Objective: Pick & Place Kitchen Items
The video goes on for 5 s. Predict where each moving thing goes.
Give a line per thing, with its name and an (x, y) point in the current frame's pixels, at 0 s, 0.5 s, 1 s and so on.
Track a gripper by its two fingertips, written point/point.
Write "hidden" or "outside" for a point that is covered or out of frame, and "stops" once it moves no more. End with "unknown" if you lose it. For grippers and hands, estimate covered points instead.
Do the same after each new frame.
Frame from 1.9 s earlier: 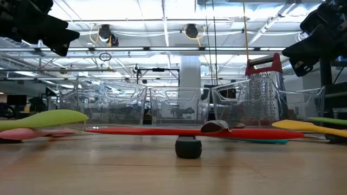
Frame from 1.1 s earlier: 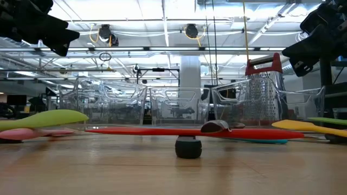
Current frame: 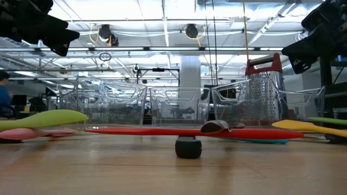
robot's left gripper: (80, 36)/(69, 26) (80, 36)/(69, 26) (80, 36)/(69, 26) (81, 35)/(69, 28) (88, 7)/(79, 1) (89, 16)/(74, 7) (70, 35)/(50, 15) outside outside outside outside

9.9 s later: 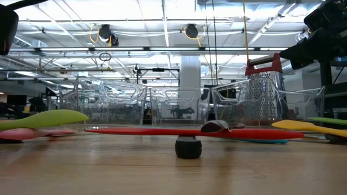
lime green silicone spoon: (43, 119) (43, 119) (43, 98) (43, 77) (47, 53) (68, 22) (123, 19) (113, 44) (104, 67) (101, 86) (102, 97)
robot's left gripper: outside outside outside outside outside (80, 32)/(84, 27) (128, 25)/(131, 22) (112, 53)/(115, 51) (107, 78)/(110, 77) (101, 92)/(104, 91) (99, 103)/(103, 103)

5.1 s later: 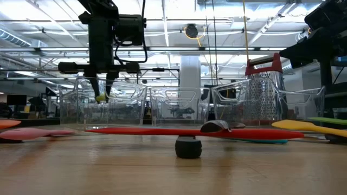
lime green silicone spoon: (101, 98) (97, 101) (100, 118) (101, 125) stops
robot's left gripper: (98, 104)/(101, 104) (92, 106)/(100, 106) (91, 101)/(105, 101) (108, 63)/(120, 57) (113, 36)/(122, 26) (133, 11)/outside (130, 14)/outside (102, 9)/outside (85, 14)/outside (77, 20)/(65, 2) (73, 18)/(59, 1)
robot's right gripper: (282, 54)/(282, 54) (282, 54)/(282, 54) (282, 54)/(282, 54) (282, 54)/(282, 54) (282, 54)/(282, 54) (282, 53)/(282, 53) (289, 37)/(289, 37) (286, 39)/(286, 39) (280, 26)/(280, 26) (339, 19)/(339, 19) outside

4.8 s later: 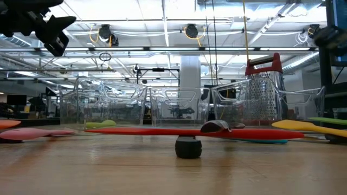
red silicone spoon: hidden hidden hidden hidden hidden hidden hidden (342, 119) (338, 89) (317, 23) (257, 8)
robot's left gripper: (76, 18)/(62, 1) (74, 20)/(60, 3) (74, 20)/(60, 2) (75, 20)/(61, 3) (75, 21)/(61, 4) (75, 22)/(61, 5) (75, 22)/(61, 5) (76, 23)/(63, 6) (76, 19)/(63, 1) (77, 9)/outside (89, 9)/outside
robot's right gripper: outside outside outside outside outside outside outside outside outside outside (243, 5)/(242, 11)

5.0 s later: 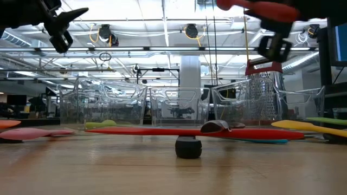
red silicone spoon: (257, 8) (230, 8) (202, 9) (180, 9) (179, 10) (177, 12) (177, 15) (176, 18) (175, 21) (159, 30) (125, 46)
robot's left gripper: (89, 9)/outside (115, 3)/outside outside (172, 1)/outside (176, 11)/outside (178, 20)/(183, 3) (181, 23)/(184, 9) (182, 17)/(183, 15) (181, 23)/(181, 22) (170, 30)/(171, 29) (126, 49)/(127, 48)
robot's right gripper: (243, 5)/(242, 11) outside outside (174, 2)/(173, 6) (173, 3)/(173, 7) (172, 6)/(172, 11) (172, 9)/(172, 13) (173, 13)/(173, 18) (173, 9)/(173, 25) (174, 11)/(174, 28) (175, 11)/(175, 29)

